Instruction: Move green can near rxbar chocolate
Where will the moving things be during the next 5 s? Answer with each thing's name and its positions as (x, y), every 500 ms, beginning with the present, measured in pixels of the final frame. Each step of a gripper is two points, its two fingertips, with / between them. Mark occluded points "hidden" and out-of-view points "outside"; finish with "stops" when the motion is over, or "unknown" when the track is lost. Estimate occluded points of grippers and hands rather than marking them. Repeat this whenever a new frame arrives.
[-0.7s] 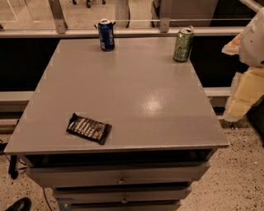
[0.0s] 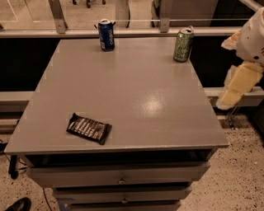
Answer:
robot gripper with yellow fingers: (220, 107)/(225, 86) (215, 103)/(219, 86) (211, 99)/(214, 86) (205, 92)/(208, 81) (198, 76)/(202, 68) (192, 61)/(199, 54) (185, 53)/(193, 45) (177, 50)/(186, 39) (173, 47)/(183, 35) (172, 42)/(182, 32) (175, 40)/(182, 31)

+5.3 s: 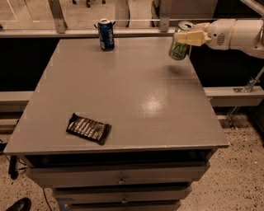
green soda can: (181, 41) (164, 49) (136, 66) (116, 77) (107, 88) (103, 98) (101, 102) stops
robot gripper with yellow fingers: (174, 37)/(181, 30) (158, 45)/(165, 36) (130, 60)/(138, 50) (109, 73)/(118, 61) (99, 86)/(108, 71) (94, 99)/(104, 81) (92, 105)/(102, 84) (93, 104)/(103, 84) (94, 106)/(105, 84) (103, 116)/(108, 81) (111, 125)/(112, 77)

